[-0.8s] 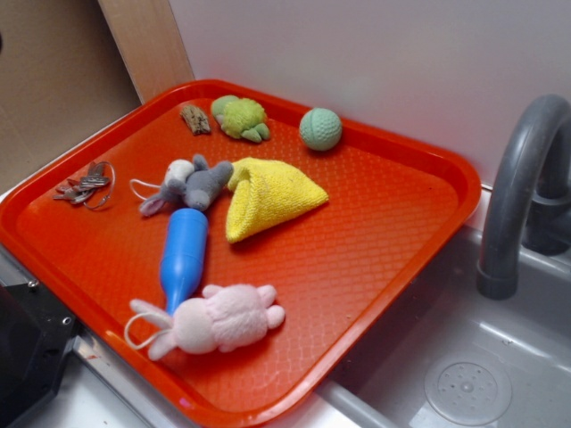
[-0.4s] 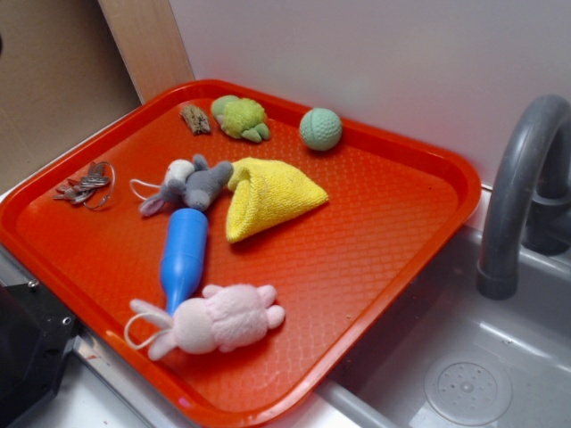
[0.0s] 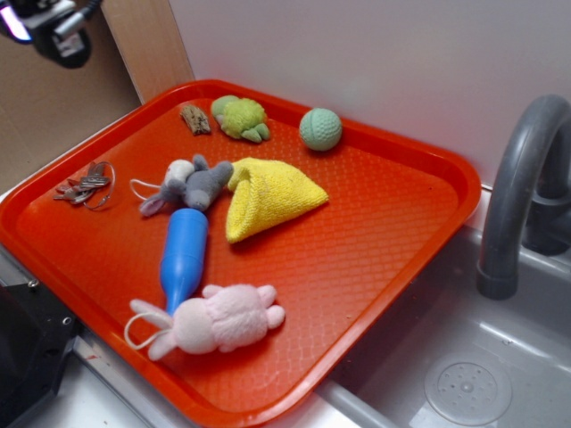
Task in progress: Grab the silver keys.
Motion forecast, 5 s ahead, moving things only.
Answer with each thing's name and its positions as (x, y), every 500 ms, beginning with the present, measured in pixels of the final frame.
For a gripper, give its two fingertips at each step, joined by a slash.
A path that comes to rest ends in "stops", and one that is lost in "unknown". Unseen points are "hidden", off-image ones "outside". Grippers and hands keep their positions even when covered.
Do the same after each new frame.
silver keys on a wire ring: (87, 185) (87, 185) (87, 185) (87, 185) (87, 185) (87, 185) (87, 185) (87, 185) (86, 186) (76, 178) (56, 127)
robot's right gripper: (32, 38)/(72, 56) (36, 66)/(67, 87) (22, 99)/(47, 119) (27, 113)/(81, 114) (51, 143)/(112, 125) (85, 168)/(140, 145) (79, 195)/(136, 174) (73, 202)/(131, 184) (90, 183)/(120, 176) (93, 184)/(109, 182) (58, 102)/(73, 100)

